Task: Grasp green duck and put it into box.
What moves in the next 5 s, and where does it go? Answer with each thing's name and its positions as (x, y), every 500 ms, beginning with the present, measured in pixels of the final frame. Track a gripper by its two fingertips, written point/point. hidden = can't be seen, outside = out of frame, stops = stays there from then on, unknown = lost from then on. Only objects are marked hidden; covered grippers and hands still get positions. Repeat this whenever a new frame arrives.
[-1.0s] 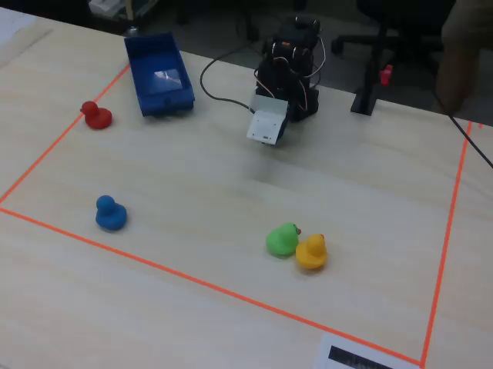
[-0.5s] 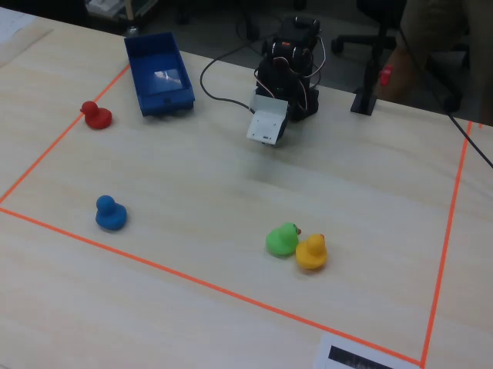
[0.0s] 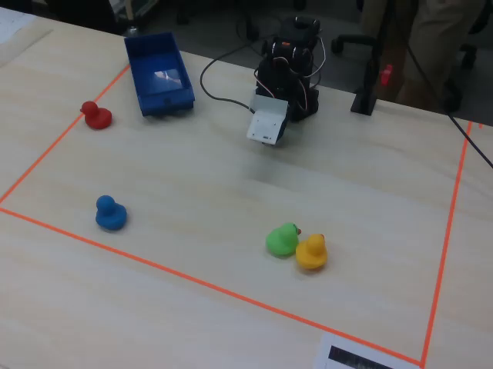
gripper: (267, 145)/(269, 146) (267, 145)/(269, 146) (267, 145)/(269, 146) (267, 145)/(269, 146) (267, 145)/(269, 146) (267, 145)/(269, 146) (258, 142)/(258, 142) (255, 161)/(279, 165) (263, 202)/(306, 207) (263, 225)/(311, 230) (270, 239)/(318, 242)

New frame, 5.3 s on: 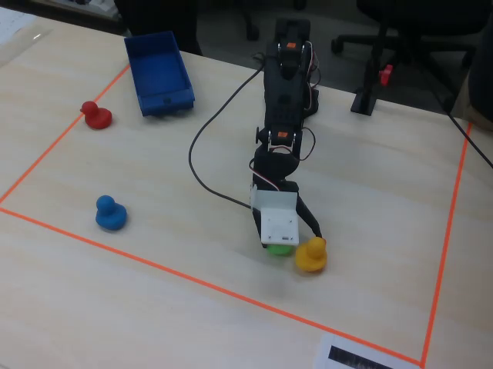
green rubber duck: (283, 240) (285, 246) (277, 255) (267, 260) (212, 184) (143, 75) (139, 58) (152, 65) (165, 72) (168, 73) (169, 74)
gripper: (268, 248)/(315, 252) (254, 248)/(296, 252) (261, 253)/(304, 257) (266, 255)/(269, 255) (218, 198)/(222, 199) (147, 69)/(149, 71) (175, 43)/(175, 45) (168, 64)/(168, 67) (160, 60)/(161, 70) (153, 73)/(153, 73) (269, 146)/(269, 146)

